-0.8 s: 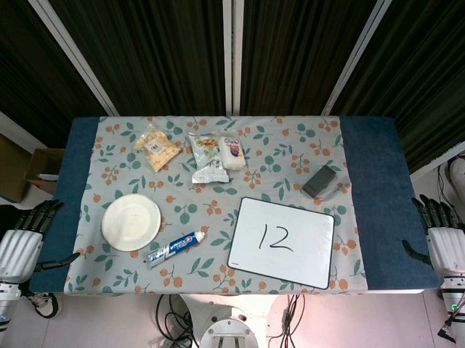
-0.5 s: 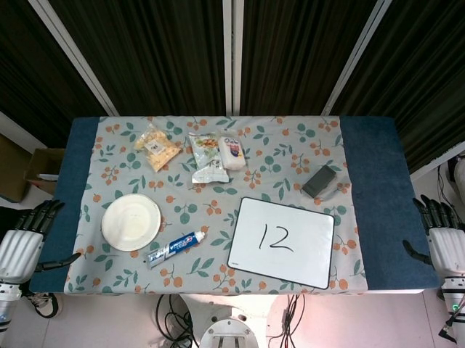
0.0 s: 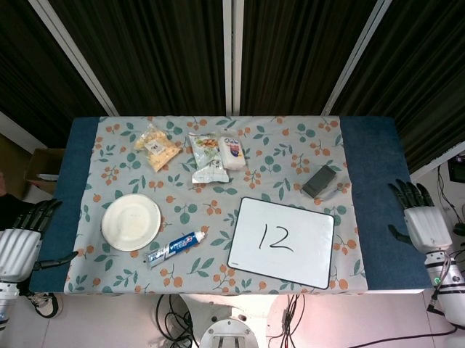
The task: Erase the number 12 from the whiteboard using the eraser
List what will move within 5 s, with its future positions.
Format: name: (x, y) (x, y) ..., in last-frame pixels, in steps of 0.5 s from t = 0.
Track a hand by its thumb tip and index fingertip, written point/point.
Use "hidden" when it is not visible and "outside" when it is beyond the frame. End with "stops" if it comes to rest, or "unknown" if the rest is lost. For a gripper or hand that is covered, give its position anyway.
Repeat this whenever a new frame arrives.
dark grey whiteboard eraser: (319, 181) (319, 181) (319, 181) (319, 181) (319, 182) (319, 182) (317, 184) (312, 194) (301, 237) (297, 254) (280, 249)
right robot hand: (389, 225)/(389, 184) (351, 203)/(338, 170) (327, 194)/(308, 166) (319, 194)/(304, 171) (319, 194)/(307, 176) (318, 194)/(307, 179) (317, 196)/(306, 180) (312, 205)/(300, 189) (302, 246)/(286, 233) (299, 264)/(282, 253) (282, 260)/(264, 248)
human hand: (5, 193)/(2, 196) (14, 185)/(19, 186) (13, 201)/(14, 204) outside outside (25, 199)/(33, 196) outside outside outside (9, 173)/(13, 178) outside

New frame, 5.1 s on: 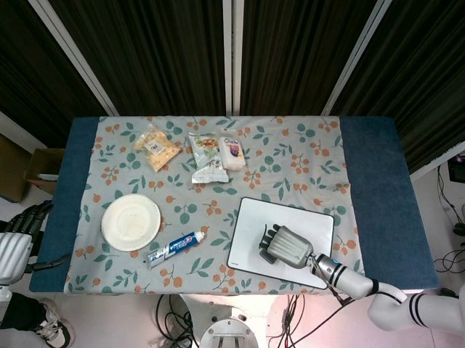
dark grey whiteboard eraser: (275, 246) (264, 230) (267, 225) (298, 241) (290, 234) (267, 230) (263, 237) (299, 239) (319, 199) (316, 189) (315, 188)
right robot hand: (278, 258)/(260, 246) (265, 240)/(249, 228) (268, 235)/(252, 223) (299, 251)/(282, 238) (291, 244)/(275, 231) (268, 240)/(252, 227) (264, 247)/(247, 235) (299, 250)/(283, 237) (318, 210)/(305, 194) (314, 199)/(303, 182) (320, 202)/(304, 169)

